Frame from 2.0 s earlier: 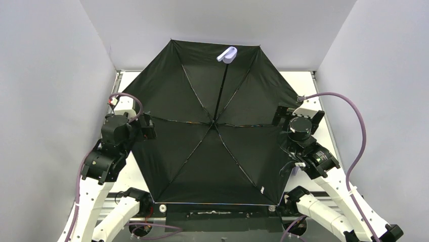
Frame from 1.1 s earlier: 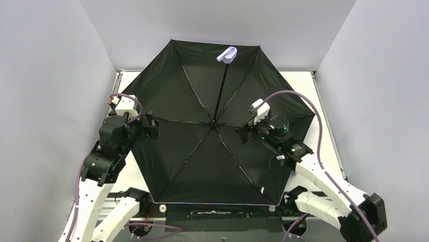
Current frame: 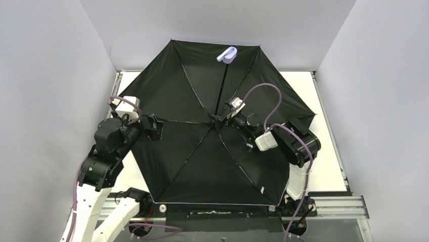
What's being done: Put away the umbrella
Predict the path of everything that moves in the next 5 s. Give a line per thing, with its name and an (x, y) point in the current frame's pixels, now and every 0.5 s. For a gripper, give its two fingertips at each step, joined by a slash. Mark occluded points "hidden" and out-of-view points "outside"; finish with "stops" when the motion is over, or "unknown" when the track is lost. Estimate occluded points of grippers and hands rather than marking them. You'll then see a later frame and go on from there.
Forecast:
lavender folding umbrella with black lining: (213, 124) (216, 122) (228, 110) (253, 82) (260, 74) (243, 70) (235, 69) (231, 68) (229, 68) (219, 67) (205, 66)
robot's left gripper: (142, 119)/(163, 122) (142, 118)/(163, 121) (140, 109)/(162, 110) (138, 97)/(161, 98) (140, 84)/(163, 86) (168, 99)/(186, 104) (185, 111)/(198, 117) (198, 110)/(206, 114) (207, 113)/(207, 113) (203, 108)/(204, 109) (197, 108)/(198, 109)
robot's right gripper: (211, 114)/(225, 101) (213, 105)/(215, 103) (216, 101)/(218, 99) (226, 77)/(228, 74) (223, 76)/(222, 72) (218, 75)/(216, 73) (215, 78)/(213, 76) (212, 77)/(211, 76) (210, 79)/(209, 77) (220, 96)/(218, 82) (222, 116)/(233, 100)

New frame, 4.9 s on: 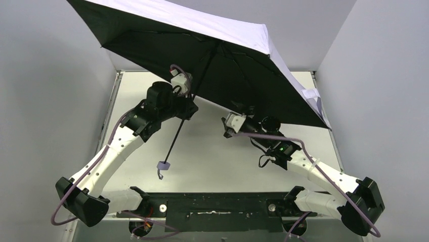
lavender folding umbrella with black lining: (205, 66) (203, 68) (201, 71) (202, 72) (203, 71) (203, 70) (205, 71) (211, 74) (233, 73) (224, 83) (228, 91)
robot's left gripper: (197, 107)/(198, 108) (199, 113)/(200, 114) (202, 114)/(203, 115) (203, 115)/(205, 116) (203, 115)/(205, 115) (203, 114)/(204, 114) (203, 114)/(204, 114) (200, 113)/(201, 113) (200, 116)/(201, 116) (197, 109)/(198, 109) (195, 107)/(204, 111)
robot's right gripper: (222, 117)/(232, 100) (221, 101)/(237, 98) (209, 84)/(220, 89) (211, 69)/(219, 75) (208, 58)/(214, 65) (204, 53)/(209, 59) (203, 53)/(207, 57) (202, 60)/(204, 62) (213, 82)/(215, 84) (194, 100)/(196, 102) (200, 101)/(202, 103)

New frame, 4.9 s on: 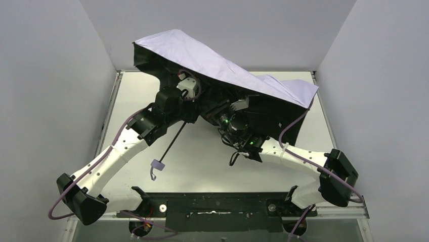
lavender folding umbrella with black lining: (227, 90) (235, 93) (243, 96) (251, 100) (259, 104) (247, 108) (249, 107) (250, 106) (250, 106) (250, 107) (244, 111)
robot's left gripper: (197, 107)/(201, 109) (189, 119)/(206, 126) (192, 139)/(202, 143) (205, 145)/(206, 146) (211, 139)/(212, 139) (214, 122)/(215, 123) (204, 118)/(218, 125) (206, 132)/(217, 139) (209, 139)/(217, 144) (211, 143)/(215, 145) (212, 134)/(216, 136)
robot's right gripper: (197, 99)/(199, 101) (211, 100)/(214, 102) (218, 98)/(220, 100) (224, 103)/(226, 105) (231, 103)/(234, 105) (213, 116)/(215, 118) (222, 115)/(225, 117) (222, 115)/(225, 117) (222, 115)/(225, 117) (222, 116)/(225, 118) (214, 123)/(217, 125)

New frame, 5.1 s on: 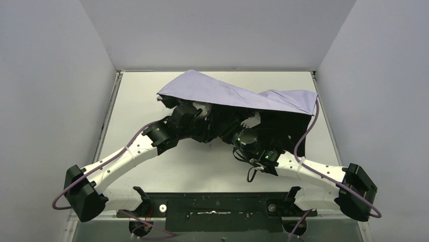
lavender folding umbrella with black lining: (241, 112) (235, 108) (211, 95) (211, 109) (215, 117) (209, 118) (204, 122) stops
robot's left gripper: (212, 132)/(216, 133) (206, 128)/(211, 130) (181, 124)/(187, 125) (188, 136)/(195, 137) (194, 142)/(199, 143) (190, 130)/(195, 130) (191, 140)/(195, 141) (189, 141)/(203, 143) (194, 137)/(207, 143) (156, 80)/(161, 80) (132, 96)/(133, 95)
robot's right gripper: (213, 124)/(216, 126) (207, 120)/(210, 121) (181, 114)/(184, 115) (187, 126)/(189, 128) (196, 132)/(199, 134) (206, 121)/(213, 127) (222, 129)/(232, 134) (245, 122)/(257, 124) (256, 97)/(264, 98) (274, 105)/(279, 105) (274, 116)/(276, 116)

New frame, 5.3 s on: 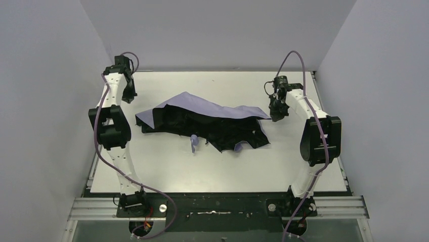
lavender folding umbrella with black lining: (204, 122) (203, 122) (204, 123) (205, 125) (206, 129) (206, 131) (206, 132) (209, 133) (213, 134) stops
robot's left gripper: (129, 103)/(129, 103) (135, 112)/(135, 112) (146, 119)/(146, 118) (158, 122)/(159, 122) (177, 130)/(178, 130) (198, 131)/(198, 131) (201, 130)/(201, 130) (201, 114)/(202, 114) (188, 106)/(189, 107) (172, 133)/(174, 133) (182, 148)/(184, 148)
robot's right gripper: (273, 121)/(275, 121) (265, 127)/(267, 127) (262, 136)/(263, 136) (252, 139)/(253, 139) (232, 142)/(233, 142) (216, 144)/(217, 144) (211, 147)/(212, 147) (214, 148)/(216, 147) (230, 134)/(233, 132) (243, 116)/(247, 115) (231, 119)/(234, 119)

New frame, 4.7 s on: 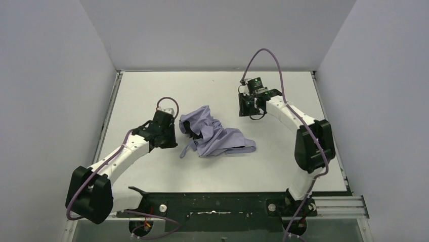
robot's left gripper: (174, 144)/(176, 144) (185, 149)/(187, 149) (193, 140)/(195, 140) (200, 128)/(202, 129) (188, 132)/(192, 132) (191, 136)/(198, 136) (194, 123)/(205, 123) (201, 127)/(213, 125) (203, 132)/(215, 131) (208, 128)/(217, 127) (212, 130)/(213, 130)
robot's right gripper: (239, 116)/(243, 115) (228, 121)/(231, 120) (222, 127)/(225, 126) (237, 130)/(242, 129) (245, 131)/(260, 129) (223, 136)/(236, 129) (221, 136)/(228, 133) (228, 149)/(233, 148) stops

